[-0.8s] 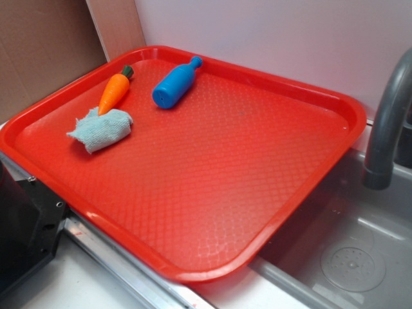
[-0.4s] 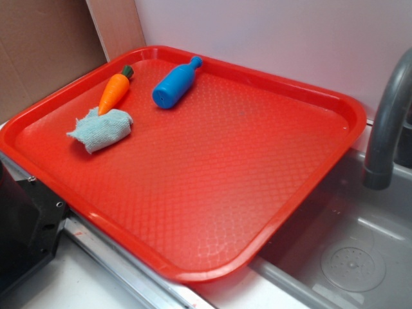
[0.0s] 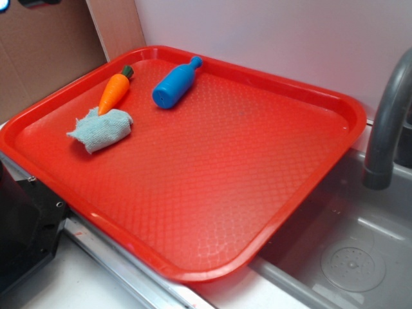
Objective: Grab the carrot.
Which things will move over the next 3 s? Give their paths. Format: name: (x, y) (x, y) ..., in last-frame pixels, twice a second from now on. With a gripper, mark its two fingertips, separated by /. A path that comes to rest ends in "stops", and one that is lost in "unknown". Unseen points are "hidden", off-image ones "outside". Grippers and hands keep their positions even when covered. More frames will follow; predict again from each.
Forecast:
orange toy carrot: (115, 89) (115, 89) (115, 89) (117, 90) (119, 90) (110, 59) (105, 40)
blue plastic bottle: (176, 84) (176, 84) (176, 84) (179, 85) (185, 85) stops
robot's right gripper: (8, 11)/(53, 4) (37, 42)/(84, 34) (68, 67)/(111, 63) (97, 97)/(137, 93) (114, 103)/(142, 101) (105, 87)/(135, 88) (97, 34)/(132, 31)

